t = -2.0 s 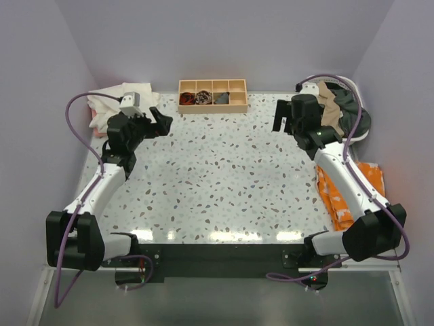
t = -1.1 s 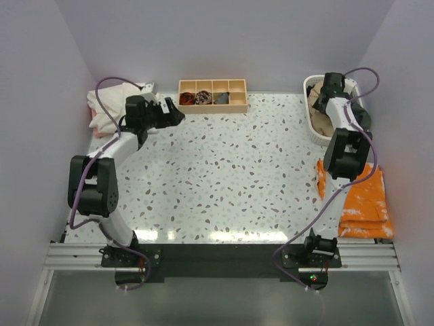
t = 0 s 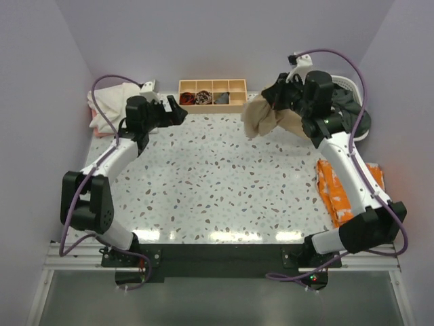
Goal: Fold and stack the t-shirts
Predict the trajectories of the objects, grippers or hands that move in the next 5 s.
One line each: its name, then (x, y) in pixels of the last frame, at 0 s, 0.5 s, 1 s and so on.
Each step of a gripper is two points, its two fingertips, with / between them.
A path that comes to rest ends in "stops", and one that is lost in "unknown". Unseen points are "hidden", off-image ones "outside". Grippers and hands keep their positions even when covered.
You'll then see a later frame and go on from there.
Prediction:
tan t-shirt: (273, 117) (209, 181) (227, 205) (235, 203) (237, 204) (252, 199) (254, 201) (254, 202) (254, 202) (236, 165) (221, 166)
robot's left gripper: (168, 113)/(187, 111) (148, 116)/(170, 116) (177, 175)/(194, 177) (182, 195)/(199, 196) (192, 196)/(197, 196) (191, 128)/(196, 129) (186, 182)/(205, 185) (202, 184)/(216, 186) (212, 189)/(212, 189) (202, 133)/(202, 133) (155, 120)/(155, 120)
robot's right gripper: (265, 91)/(265, 91) (247, 125)/(247, 125) (262, 170)/(262, 170) (279, 167)/(279, 167) (282, 169)/(282, 169) (290, 158)/(291, 158) (286, 168)/(287, 168) (285, 171)/(285, 170) (285, 172)/(285, 172) (287, 172)/(287, 172) (295, 163)/(295, 163)

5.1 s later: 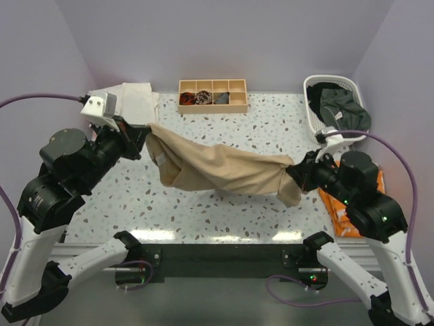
tan t-shirt: (218, 167) (219, 206) (224, 209) (224, 209) (224, 208) (226, 201) (228, 190) (230, 179) (228, 183) (228, 177) (229, 163)
robot's left gripper: (152, 126)/(152, 126) (173, 161)/(173, 161) (182, 174)/(182, 174) (187, 186)/(187, 186) (190, 187)/(190, 187) (184, 140)/(184, 140) (145, 122)/(145, 122) (125, 125)/(125, 125) (174, 133)/(174, 133) (175, 122)/(175, 122) (178, 114)/(178, 114)
robot's right gripper: (287, 168)/(288, 168) (259, 209)/(269, 207) (269, 189)/(280, 192) (277, 197)/(291, 200) (281, 197)/(281, 197) (285, 151)/(285, 151) (307, 135)/(307, 135) (335, 131)/(335, 131) (300, 131)/(300, 131) (295, 133)/(295, 133) (299, 130)/(299, 130)

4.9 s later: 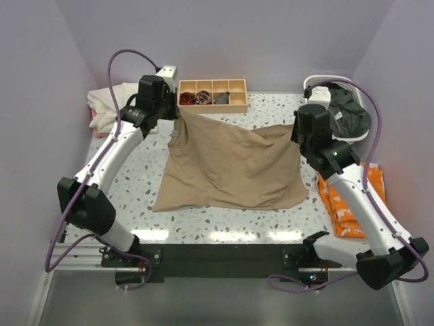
tan t-shirt: (232, 165) (209, 151) (215, 162) (221, 173) (227, 183) (229, 179) (229, 179) (230, 178) (228, 164) (227, 150) (238, 192)
robot's left gripper: (178, 109)/(178, 109) (197, 72)/(197, 72) (257, 118)/(257, 118) (232, 130)/(247, 135) (193, 159)/(211, 159) (192, 188)/(209, 186) (200, 189)/(209, 187) (210, 185)/(210, 185) (173, 126)/(173, 126) (169, 119)/(169, 119) (179, 188)/(183, 189)
robot's right gripper: (301, 126)/(301, 126) (264, 190)/(264, 190) (223, 229)/(224, 228) (230, 187)/(250, 178) (242, 148)/(264, 142) (222, 133)/(240, 128) (227, 133)/(235, 130) (239, 130)/(239, 130) (281, 109)/(281, 109) (307, 127)/(307, 127) (300, 160)/(300, 160)

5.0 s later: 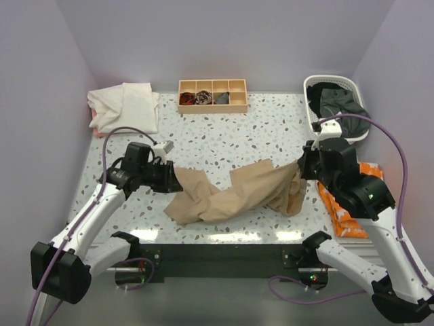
tan t-shirt: (239, 193) (239, 191) (243, 190) (245, 188) (245, 185) (243, 180) (234, 178) (232, 211) (229, 186) (232, 178) (232, 179)
robot's left gripper: (179, 188)/(183, 188) (198, 186)/(203, 187) (180, 210)/(188, 210) (178, 218)/(185, 217) (191, 219)/(191, 219) (187, 161)/(187, 161) (106, 138)/(106, 138) (111, 149)/(111, 149) (150, 136)/(150, 136) (153, 142)/(153, 142) (161, 174)/(161, 174)
robot's right gripper: (300, 160)/(300, 160) (295, 141)/(295, 141) (295, 135)/(295, 135) (300, 134)/(300, 134) (301, 135)/(301, 135) (316, 139)/(316, 139) (369, 150)/(369, 150) (336, 146)/(336, 146) (301, 133)/(301, 133) (287, 134)/(287, 134) (271, 182)/(271, 182)

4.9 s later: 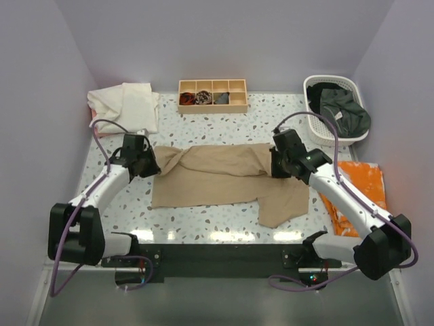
tan t-shirt: (232, 179) (232, 181) (232, 181) (232, 181) (232, 181) (235, 176) (230, 173) (237, 205) (226, 228) (218, 214) (216, 195)
robot's left gripper: (160, 170)/(160, 170) (161, 183)/(161, 183) (162, 183)/(162, 183) (164, 184)/(164, 184) (164, 185)/(164, 185) (161, 155)/(161, 155) (129, 124)/(129, 124) (80, 155)/(80, 155) (119, 159)/(119, 159) (152, 165)/(152, 165) (160, 143)/(160, 143)
robot's right gripper: (274, 173)/(274, 173) (272, 189)/(292, 191) (281, 161)/(294, 164) (278, 157)/(288, 162) (277, 153)/(277, 153) (285, 125)/(285, 125) (310, 116)/(310, 116) (361, 176)/(361, 176) (324, 151)/(324, 151) (288, 137)/(288, 137) (273, 120)/(273, 120)

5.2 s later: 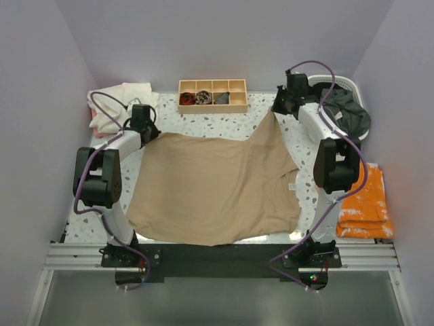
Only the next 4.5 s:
tan t-shirt: (216, 185) (216, 183) (215, 183) (214, 188) (214, 193) stops
robot's left gripper: (155, 133)/(155, 133) (148, 133)/(148, 133) (153, 133)/(153, 133) (148, 141)/(148, 141) (139, 155)/(139, 155) (130, 164)/(149, 153) (149, 151)/(163, 143) (167, 157)/(181, 151) stops
robot's right gripper: (273, 108)/(273, 108) (284, 111)/(284, 111) (283, 122)/(283, 122) (288, 141)/(288, 141) (289, 171)/(289, 171) (287, 172)/(296, 175) (277, 162)/(285, 164) (261, 159)/(268, 161) (256, 160)/(263, 161) (260, 162)/(261, 162)

